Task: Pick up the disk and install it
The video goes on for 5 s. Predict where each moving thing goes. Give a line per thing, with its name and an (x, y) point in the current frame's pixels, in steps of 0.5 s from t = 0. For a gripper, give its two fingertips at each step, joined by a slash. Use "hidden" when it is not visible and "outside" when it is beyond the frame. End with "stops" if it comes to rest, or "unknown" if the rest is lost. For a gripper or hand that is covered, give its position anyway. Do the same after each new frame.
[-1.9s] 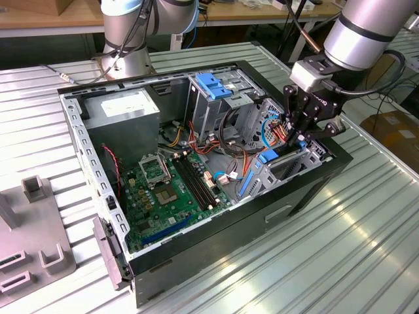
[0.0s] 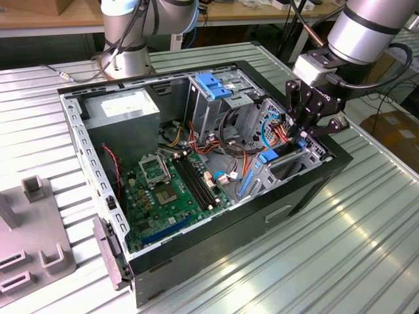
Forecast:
gripper: (292, 134)/(297, 140) (294, 137)/(294, 137) (295, 137)/(295, 137) (295, 137)/(295, 137) (295, 136)/(295, 137) (297, 133)/(297, 133) (301, 126)/(301, 126) (303, 124)/(303, 124) (301, 124)/(301, 124) (297, 118)/(297, 118) (294, 117)/(294, 117)

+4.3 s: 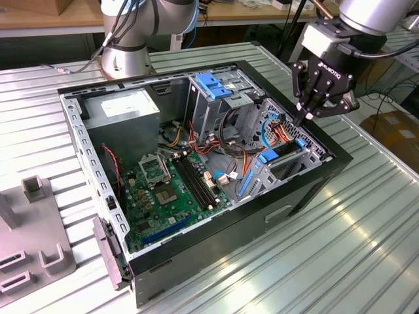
gripper: (300, 122)/(300, 122) (295, 117)/(295, 117) (293, 117)/(293, 117) (290, 118)/(290, 118) (290, 118)/(290, 118) (290, 118)/(290, 118) (289, 118)/(289, 118) (287, 118)/(287, 119) (284, 115)/(284, 115) (285, 116)/(285, 116) (283, 113)/(283, 113)

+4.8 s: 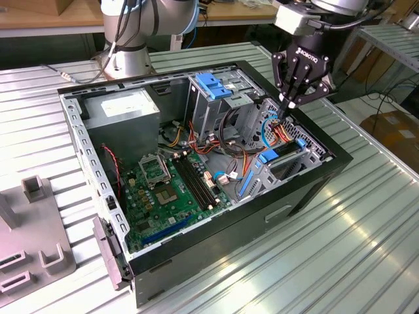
gripper: (284, 114)/(284, 114) (281, 111)/(284, 113) (279, 111)/(287, 117) (278, 111)/(286, 117) (276, 115)/(284, 120) (278, 117)/(282, 120) (278, 117)/(282, 120) (278, 117)/(282, 120) (280, 119)/(287, 123) stops

